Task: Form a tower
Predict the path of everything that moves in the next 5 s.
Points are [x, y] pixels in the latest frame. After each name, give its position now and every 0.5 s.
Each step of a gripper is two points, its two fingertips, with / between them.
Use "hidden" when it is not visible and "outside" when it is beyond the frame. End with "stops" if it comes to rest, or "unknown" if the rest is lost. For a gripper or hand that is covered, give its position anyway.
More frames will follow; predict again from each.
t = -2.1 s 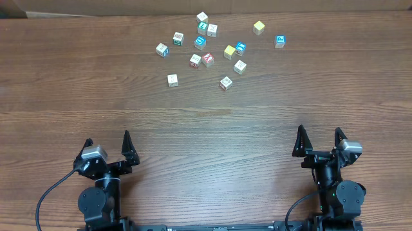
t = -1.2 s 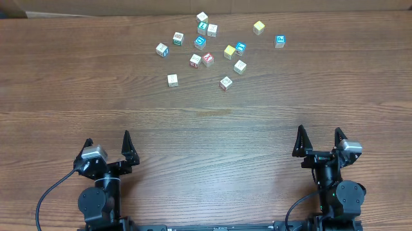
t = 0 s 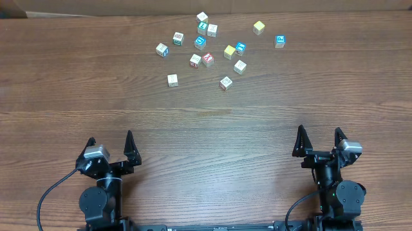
robot's left gripper: [95, 138]/[129, 133] [97, 131]/[133, 130] [54, 93]/[111, 103] [60, 8]/[107, 14] [110, 0]/outside [177, 21]/[180, 21] [193, 37]/[205, 38] [190, 29]/[209, 32] [192, 36]/[208, 39] [195, 35]/[207, 38] [195, 39]/[206, 42]

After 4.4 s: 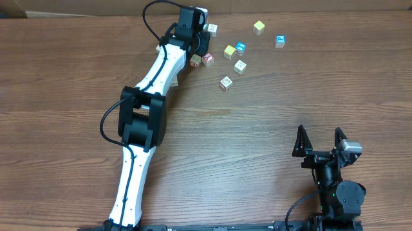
robot's left gripper: [194, 35]/[207, 38] [195, 38]/[207, 40] [197, 38]/[204, 40] [196, 29]/[201, 31] [165, 37]/[172, 37] [176, 88]/[183, 88] [206, 116]/[211, 116] [204, 123]/[214, 122] [203, 124]/[214, 122] [205, 125]/[214, 124] [208, 127]/[219, 128]

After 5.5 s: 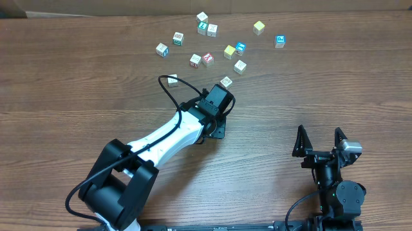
robot's left gripper: [206, 127]/[219, 128] [208, 125]/[217, 126] [206, 124]/[213, 123] [205, 123]/[213, 123] [201, 124]/[218, 122] [185, 61]/[203, 60] [148, 13]/[159, 11] [147, 47]/[171, 50] [151, 43]/[172, 48] [160, 46]/[169, 48] [162, 46]/[168, 47]

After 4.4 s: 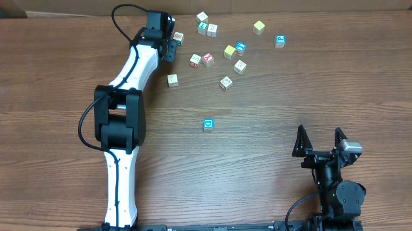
white picture block: hidden hidden hidden hidden [199, 95] [205, 100] [207, 102] stops
robot's left gripper: [160, 46]/[169, 48] [161, 46]/[169, 47] [162, 47]/[167, 48] [149, 41]/[156, 40] [190, 86]/[195, 85] [203, 94]/[207, 94] [195, 99]/[217, 96] [184, 69]/[208, 63] [111, 57]/[111, 57] [55, 89]/[80, 65] [54, 89]/[79, 66]
robot's right gripper: [302, 126]/[334, 129] [302, 126]/[334, 129] [302, 127]/[334, 129] [302, 126]/[334, 129] [302, 126]/[334, 129] [302, 126]/[334, 129] [302, 126]/[334, 129] [304, 126]/[336, 128] [295, 124]/[325, 117] [302, 65]/[334, 69] [263, 53]/[283, 57]

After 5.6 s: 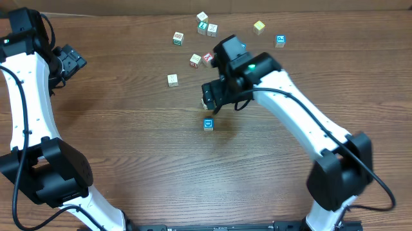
robot's right gripper: [207, 102]/[233, 95] [196, 108]/[214, 101] [196, 99]/[213, 93] [199, 102]/[213, 97] [201, 103]/[212, 99] [203, 103]/[212, 100] [205, 103]/[212, 101] [206, 104]/[214, 102] [207, 100]/[213, 99] [215, 97]/[221, 97] [209, 119]/[214, 119]

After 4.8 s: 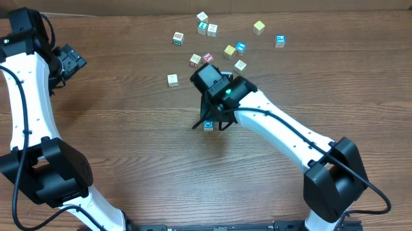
robot's right gripper: [213, 113]/[219, 113] [207, 123]/[213, 123] stops

